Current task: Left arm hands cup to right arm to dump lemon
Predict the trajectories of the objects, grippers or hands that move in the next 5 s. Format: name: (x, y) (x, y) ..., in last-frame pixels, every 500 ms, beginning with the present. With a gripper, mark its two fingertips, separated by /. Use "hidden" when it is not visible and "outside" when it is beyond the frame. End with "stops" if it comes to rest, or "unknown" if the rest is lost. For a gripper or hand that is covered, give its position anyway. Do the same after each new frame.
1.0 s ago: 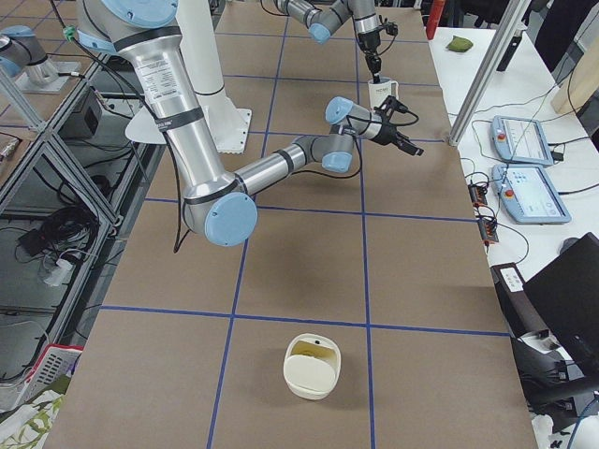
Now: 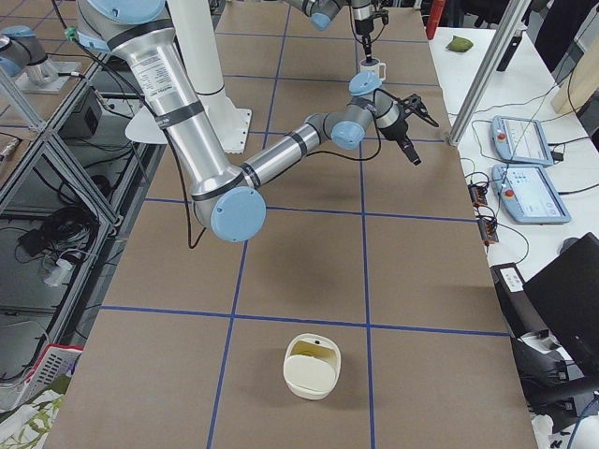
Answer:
white mug: (372, 72) (360, 61) (350, 53) (345, 51) (340, 50) stops
robot's left gripper: (369, 62)/(369, 62) (362, 52)/(362, 52) (349, 40)/(349, 41) (343, 39)/(343, 39) (344, 37)/(342, 40) (352, 18)/(346, 27) outside outside outside outside outside
robot's right gripper: (408, 148)/(417, 164) (402, 157)/(410, 178) (399, 169)/(409, 191) (392, 178)/(403, 202) (389, 188)/(402, 212) (385, 204)/(396, 229) (377, 224)/(387, 251) (351, 257)/(358, 287) (317, 291)/(319, 324) (315, 297)/(316, 330) (314, 299)/(316, 332)

